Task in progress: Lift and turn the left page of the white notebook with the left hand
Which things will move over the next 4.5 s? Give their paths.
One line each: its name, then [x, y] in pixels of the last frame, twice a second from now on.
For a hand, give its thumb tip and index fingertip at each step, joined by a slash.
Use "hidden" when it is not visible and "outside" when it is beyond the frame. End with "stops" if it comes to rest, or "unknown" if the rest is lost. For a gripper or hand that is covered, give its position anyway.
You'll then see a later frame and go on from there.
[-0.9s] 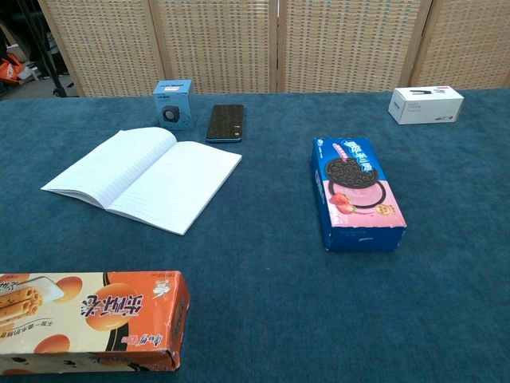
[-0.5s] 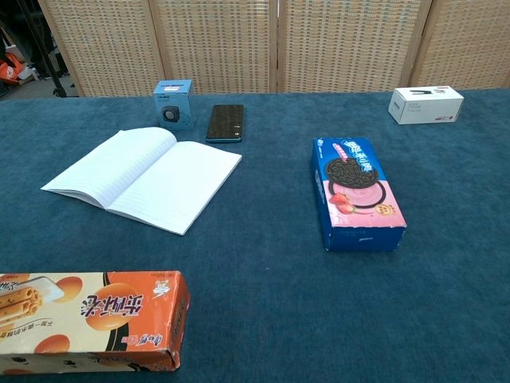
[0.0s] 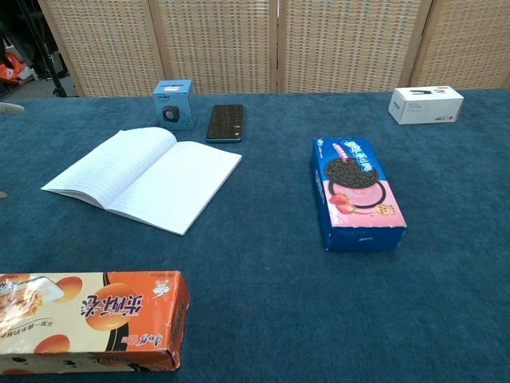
white notebook with yellow stripe: [144, 176] [144, 176] [144, 176] [144, 176] [145, 176] [148, 170] [159, 162] [173, 167] [186, 176] [194, 181]
left robot hand: [6, 195]/[22, 109] [45, 192]/[62, 120] [60, 196]/[76, 127] [72, 199]/[87, 133] [77, 198]/[92, 134] [81, 184]/[99, 124] [97, 176]/[135, 118] outside outside outside

